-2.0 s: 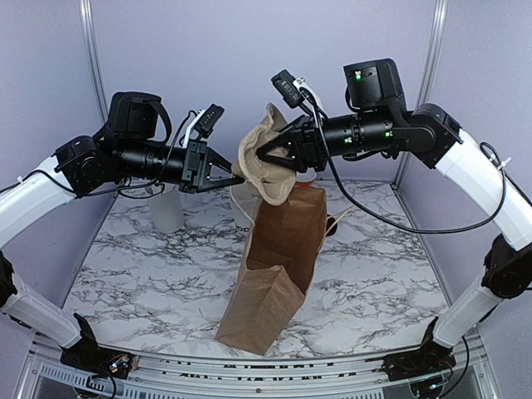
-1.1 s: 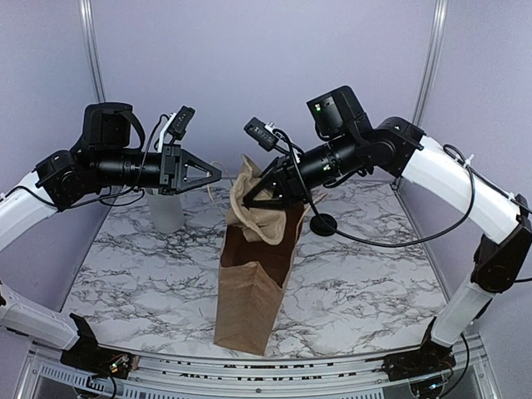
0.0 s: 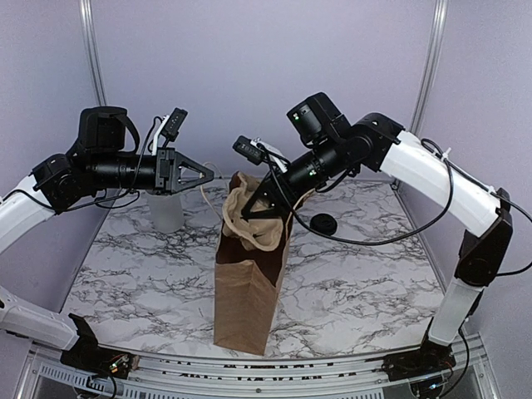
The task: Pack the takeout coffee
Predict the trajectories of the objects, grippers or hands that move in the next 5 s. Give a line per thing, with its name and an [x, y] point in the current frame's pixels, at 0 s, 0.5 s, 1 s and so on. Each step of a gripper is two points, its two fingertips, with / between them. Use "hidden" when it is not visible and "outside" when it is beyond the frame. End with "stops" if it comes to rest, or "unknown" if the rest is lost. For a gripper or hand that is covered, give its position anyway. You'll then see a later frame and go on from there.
brown paper bag: [252, 262] [255, 258] [256, 255] [258, 255] [263, 255] [267, 254] [267, 254] [266, 254] [265, 254] [256, 256] [256, 254]
beige pulp cup carrier: [252, 214] [254, 216] [263, 223] [261, 228] [259, 240] [263, 247] [263, 250] [263, 250] [263, 250] [258, 268] [258, 268]
robot's right gripper: [245, 215]/[249, 208] [251, 216]/[257, 208] [260, 224]/[266, 215] [258, 231]/[265, 220] [255, 238]/[262, 226] [255, 240]/[264, 225] [259, 241]/[267, 228] [259, 243]/[271, 224] [258, 239]/[270, 219] [254, 226]/[270, 206] [242, 196]/[271, 176]

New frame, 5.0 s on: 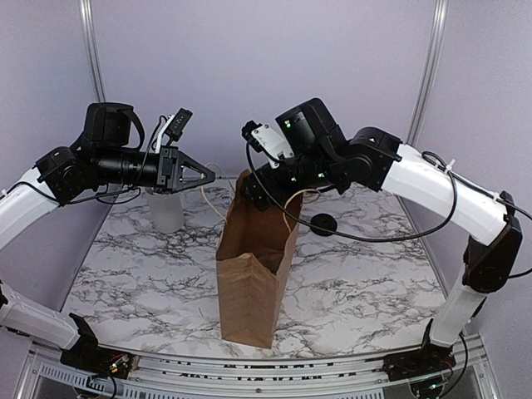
brown paper bag: [256, 254] [257, 253] [251, 251] [213, 242] [201, 241] [199, 241] [199, 241] [199, 241] [199, 241] [196, 241] [162, 240]
robot's left gripper: [213, 177]/[213, 177] [213, 177]/[213, 177] [205, 169]/[205, 169] [174, 167]/[174, 167] [143, 178]/[144, 178] [135, 182]/[136, 181] [128, 174]/[130, 174] [129, 175]/[131, 175] [129, 176]/[133, 175] [132, 176]/[132, 176] [104, 166]/[104, 166]
robot's right gripper: [242, 192]/[271, 173] [252, 146]/[287, 138] [320, 140]/[350, 142] [321, 161]/[349, 165] [308, 178]/[334, 180] [300, 189]/[325, 189] [297, 192]/[322, 191] [294, 192]/[319, 190] [279, 191]/[305, 186] [273, 181]/[299, 176] [267, 193]/[292, 187]

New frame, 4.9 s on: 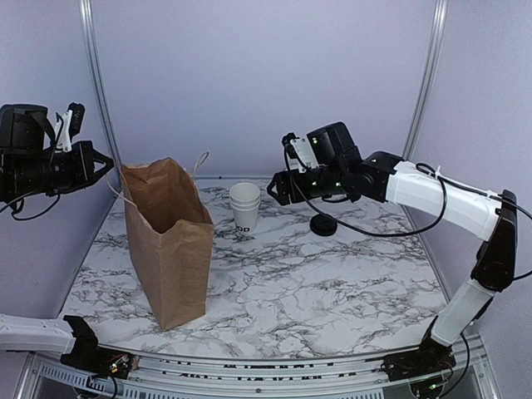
brown paper bag: [168, 239] [146, 244] [122, 256] [122, 256] [122, 256] [122, 256] [122, 256] [123, 255] [124, 251] stops
robot's left gripper: [111, 164]/[111, 164] [91, 168]/[91, 168] [54, 174]/[67, 166] [51, 162]/[72, 149] [109, 154]/[129, 143] [162, 178]/[184, 178] [194, 224]/[225, 234] [201, 237]/[235, 246] [189, 240]/[224, 247] [180, 237]/[214, 241] [186, 238]/[219, 244]
robot's right gripper: [269, 190]/[294, 185] [263, 198]/[288, 191] [252, 191]/[276, 185] [249, 183]/[267, 180] [252, 190]/[265, 188] [252, 192]/[262, 191] [256, 191]/[259, 191] [253, 188]/[260, 188] [254, 193]/[260, 192] [257, 190]/[257, 190] [259, 188]/[265, 188]

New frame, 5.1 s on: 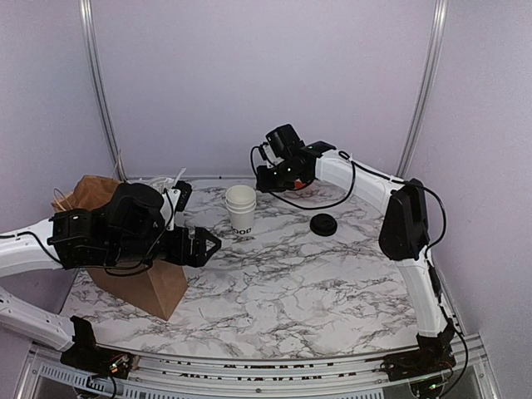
single white paper cup: [241, 206] [241, 206] [241, 206] [244, 207] [248, 209] [257, 203] [260, 213] stops
stack of white paper cups: [241, 214] [241, 214] [241, 214] [244, 216] [248, 217] [256, 212] [260, 222] stops
robot's right gripper: [258, 188]/[264, 188] [252, 192]/[259, 192] [251, 194]/[257, 193] [252, 196]/[256, 196] [259, 197]/[260, 197] [270, 191]/[270, 191] [272, 204]/[276, 203] [271, 199]/[278, 198] [271, 202]/[276, 201] stops

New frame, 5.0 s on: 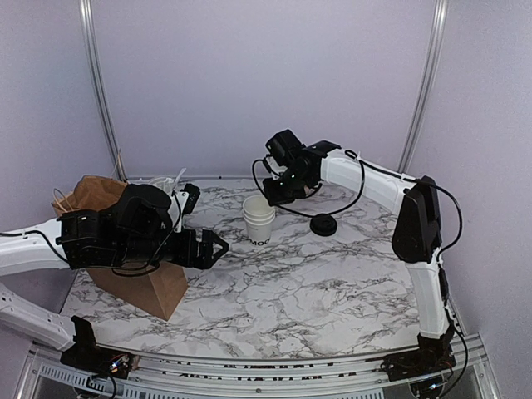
single white paper cup: [258, 216] [257, 212] [261, 203] [268, 182] [282, 221] [288, 272] [284, 277] stops
robot's left gripper: [195, 241]/[227, 247] [195, 241]/[227, 247] [196, 242]/[229, 248] [198, 240]/[230, 245] [214, 236]/[247, 240] [220, 247]/[253, 247] [216, 257]/[249, 254] [218, 257]/[251, 255] [216, 251]/[249, 249] [210, 244]/[243, 240] [208, 243]/[241, 239]
robot's right gripper: [273, 202]/[273, 202] [272, 198]/[272, 198] [279, 187]/[279, 187] [284, 168]/[284, 168] [306, 194]/[306, 194] [303, 255]/[303, 255] [296, 262]/[298, 261] [298, 255]/[313, 251] [324, 223]/[346, 222] [313, 218]/[336, 215] [314, 221]/[336, 218]

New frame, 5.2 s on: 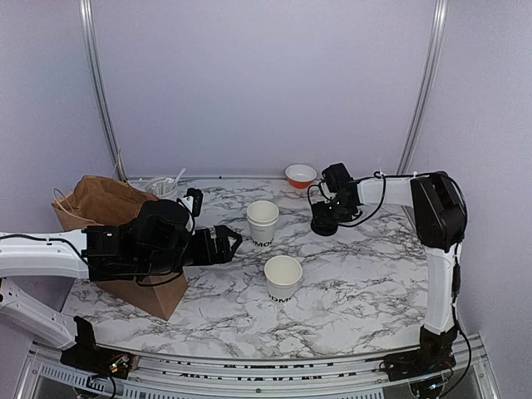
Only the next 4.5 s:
black cup lid: [323, 223] [323, 225] [322, 240] [320, 246] [320, 246] [320, 246] [320, 243] [321, 240] [318, 238] [307, 233]
black cup lid: [323, 226] [323, 228] [322, 243] [320, 249] stops
robot's right gripper: [315, 221]/[336, 218] [315, 222]/[335, 220] [312, 240]/[333, 236] [311, 244]/[334, 241] [310, 246]/[332, 243] [311, 246]/[331, 243] [312, 239]/[332, 236] [311, 239]/[333, 236] [311, 239]/[332, 236] [298, 235]/[320, 229]

